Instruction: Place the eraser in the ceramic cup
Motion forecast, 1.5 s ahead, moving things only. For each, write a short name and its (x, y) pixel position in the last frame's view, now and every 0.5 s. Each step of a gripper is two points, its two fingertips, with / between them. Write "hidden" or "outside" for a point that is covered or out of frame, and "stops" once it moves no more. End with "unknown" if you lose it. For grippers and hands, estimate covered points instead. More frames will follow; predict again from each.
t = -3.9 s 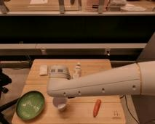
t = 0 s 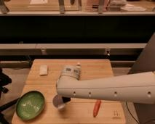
robot's right gripper: (64, 89)/(63, 89) (64, 89)/(61, 90) (67, 88)/(56, 93) (70, 86)/(52, 95)

